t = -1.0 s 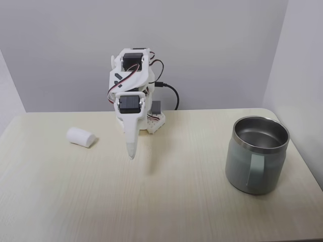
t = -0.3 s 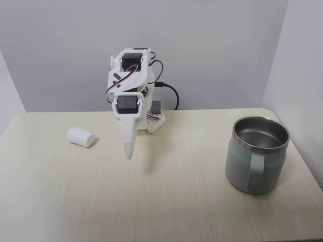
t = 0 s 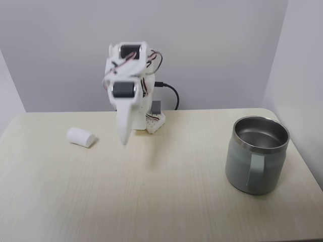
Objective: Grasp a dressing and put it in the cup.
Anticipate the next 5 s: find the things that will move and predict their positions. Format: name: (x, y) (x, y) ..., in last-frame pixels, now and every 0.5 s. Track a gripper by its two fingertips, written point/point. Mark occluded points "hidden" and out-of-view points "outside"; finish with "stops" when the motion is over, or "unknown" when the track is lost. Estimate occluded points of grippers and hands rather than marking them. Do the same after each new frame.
white gauze roll: (81, 137) (81, 137) (81, 137) (81, 137) (81, 137) (80, 135) (79, 122) (92, 108) (108, 94) (155, 102) (210, 115)
white robot gripper: (124, 145)/(125, 141) (93, 91)/(100, 91) (25, 83)/(51, 82) (60, 117)/(74, 105) (74, 138)/(86, 123) (78, 145)/(88, 130) (79, 132)/(85, 120) (93, 118)/(96, 107) (110, 103)/(112, 94) (159, 108)/(155, 101) (217, 119)/(206, 114)

